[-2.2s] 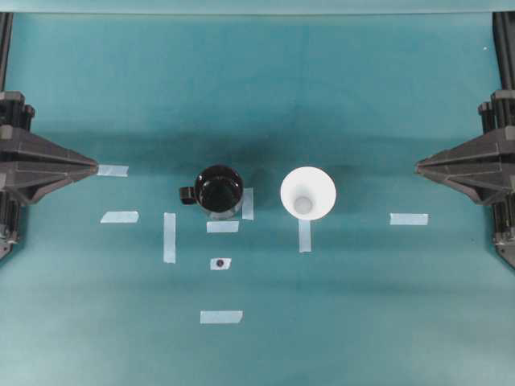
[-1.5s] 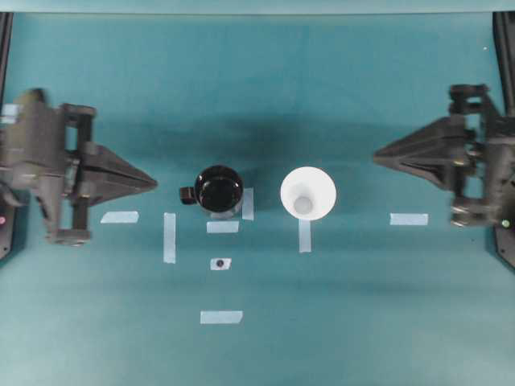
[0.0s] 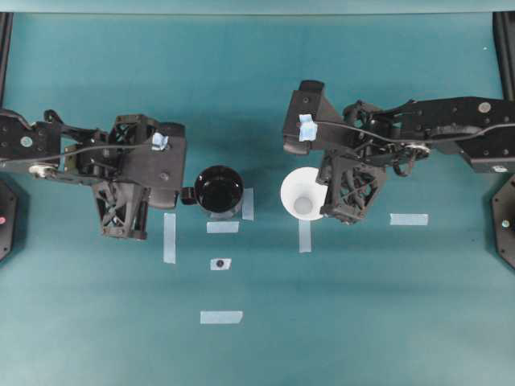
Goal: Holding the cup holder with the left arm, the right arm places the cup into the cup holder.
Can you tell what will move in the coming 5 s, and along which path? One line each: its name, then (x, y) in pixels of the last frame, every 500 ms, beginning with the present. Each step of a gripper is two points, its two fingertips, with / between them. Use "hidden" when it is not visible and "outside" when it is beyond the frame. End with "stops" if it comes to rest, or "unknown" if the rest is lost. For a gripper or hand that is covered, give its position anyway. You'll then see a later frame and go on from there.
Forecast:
black cup holder with handle: (216, 191) (216, 191) (216, 191) (216, 191) (216, 191) (217, 191) (217, 191) (220, 191) (228, 189) (237, 184) (250, 179)
white paper cup: (307, 194) (307, 194) (307, 194) (309, 193) (307, 193) (309, 191) (310, 190) (308, 195) (308, 192) (302, 179) (287, 160)
robot's left gripper: (180, 191)/(179, 193) (183, 184)/(182, 196) (191, 166)/(188, 219) (197, 174)/(195, 224) (200, 174)/(198, 222) (200, 176)/(198, 220) (197, 193)/(197, 205) (199, 192)/(199, 204) (201, 189)/(201, 202) (210, 185)/(210, 197) (225, 179)/(225, 192)
robot's right gripper: (321, 178)/(321, 177) (312, 190)/(324, 150) (319, 180)/(333, 134) (321, 184)/(334, 139) (315, 186)/(328, 142) (312, 188)/(324, 145) (313, 178)/(314, 174) (312, 181)/(313, 179) (314, 178)/(315, 176) (313, 167)/(314, 166) (287, 143)/(288, 142)

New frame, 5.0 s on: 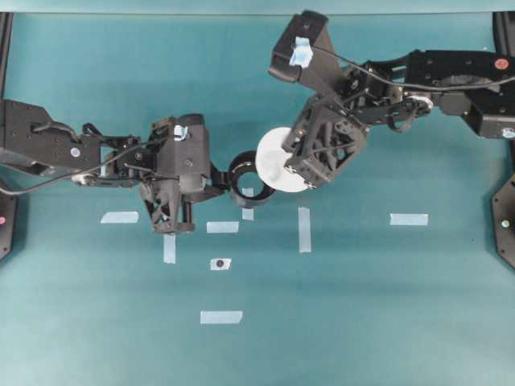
black cup holder with handle: (250, 179) (258, 178) (262, 177) (263, 177) (264, 176) (262, 177) (257, 180) (255, 181) (261, 187) (261, 191) (253, 194)
white paper cup: (286, 160) (276, 159) (270, 160) (271, 165) (274, 166) (273, 167) (267, 169) (265, 170) (277, 177) (277, 179) (257, 185)
robot's left gripper: (225, 179)/(225, 192) (236, 174)/(236, 187) (237, 174)/(237, 187) (236, 175)/(237, 188) (239, 172)/(239, 186) (239, 172)/(239, 186) (230, 178)/(231, 191) (225, 181)/(225, 194) (235, 186)/(236, 198) (238, 189)/(239, 201) (229, 196)/(230, 208)
robot's right gripper: (287, 143)/(288, 142) (269, 136)/(270, 135) (271, 142)/(272, 141) (274, 148)/(275, 147) (277, 148)/(278, 147) (276, 152)/(280, 144) (270, 167)/(289, 130) (276, 159)/(296, 121) (289, 172)/(309, 135) (288, 175)/(309, 139) (289, 177)/(309, 141)

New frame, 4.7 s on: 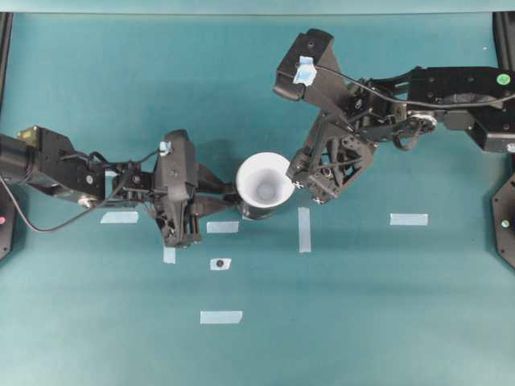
white paper cup: (265, 181) (251, 187) stops
robot's left gripper: (234, 192)/(235, 204) (228, 198)/(229, 209) (227, 187)/(230, 219) (222, 182)/(227, 226) (202, 171)/(206, 219) (172, 169)/(174, 219) (168, 167)/(170, 218) (168, 168)/(170, 218) (169, 169)/(171, 219) (174, 170)/(177, 219) (175, 170)/(177, 219)
robot's right gripper: (289, 176)/(309, 140) (289, 177)/(309, 142) (290, 178)/(311, 144) (291, 179)/(312, 145) (295, 182)/(315, 147) (311, 189)/(327, 151) (340, 195)/(349, 155) (359, 193)/(367, 152) (364, 194)/(371, 152) stops

